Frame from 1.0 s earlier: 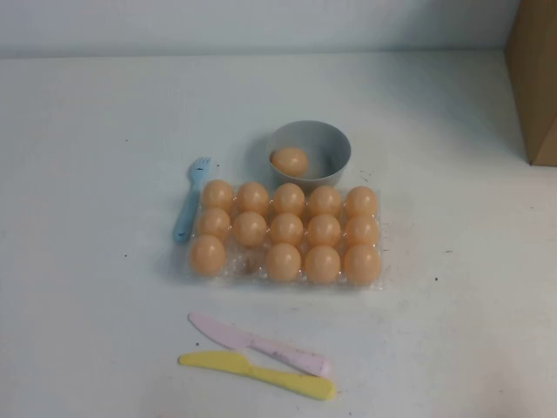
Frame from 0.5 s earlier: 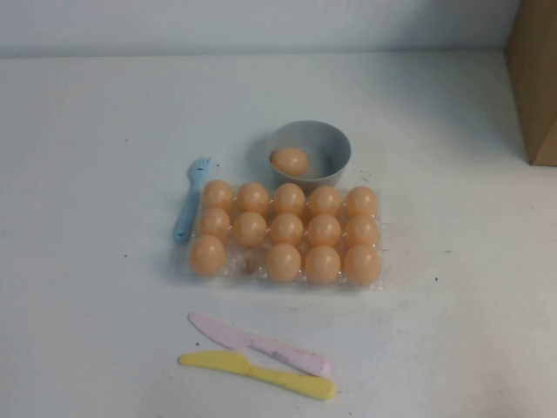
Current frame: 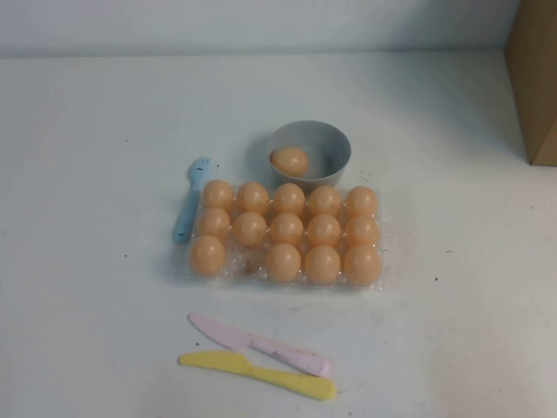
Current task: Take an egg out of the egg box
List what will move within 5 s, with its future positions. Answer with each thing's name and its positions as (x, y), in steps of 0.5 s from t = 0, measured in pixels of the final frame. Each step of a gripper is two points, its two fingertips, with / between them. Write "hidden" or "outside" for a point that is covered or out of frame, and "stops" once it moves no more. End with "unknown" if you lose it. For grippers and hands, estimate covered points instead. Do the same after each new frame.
brown egg: (362, 265) (362, 265) (362, 265) (362, 265) (362, 265) (362, 265) (362, 265) (362, 265) (360, 263) (350, 206) (339, 159)
clear plastic egg box: (285, 236) (285, 236) (285, 236) (285, 236) (285, 236) (285, 236) (285, 236) (285, 236) (283, 235) (277, 229) (277, 229)
robot's right gripper: outside outside outside (546, 264)/(546, 264) (406, 239)/(416, 226) (354, 262)/(375, 243) (348, 262)/(374, 246) (346, 266)/(373, 250) (351, 268)/(374, 255) (339, 221)/(364, 208) (320, 133)/(344, 119)

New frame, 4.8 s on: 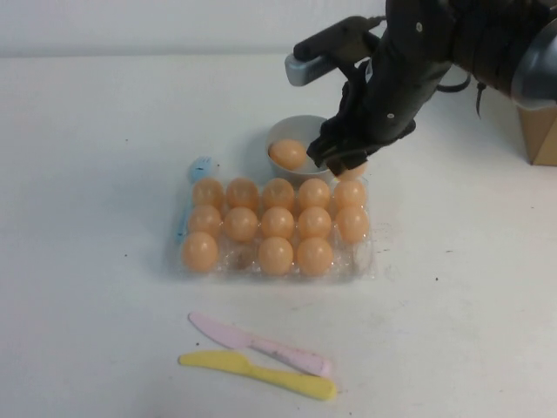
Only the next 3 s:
brown egg: (349, 163) (324, 154) (325, 153) stops
robot's right gripper: (338, 167)/(363, 152) (314, 149)/(339, 135) (316, 105)/(327, 101) (387, 90)/(387, 90) (518, 213)/(518, 213) (529, 260)/(529, 260) outside

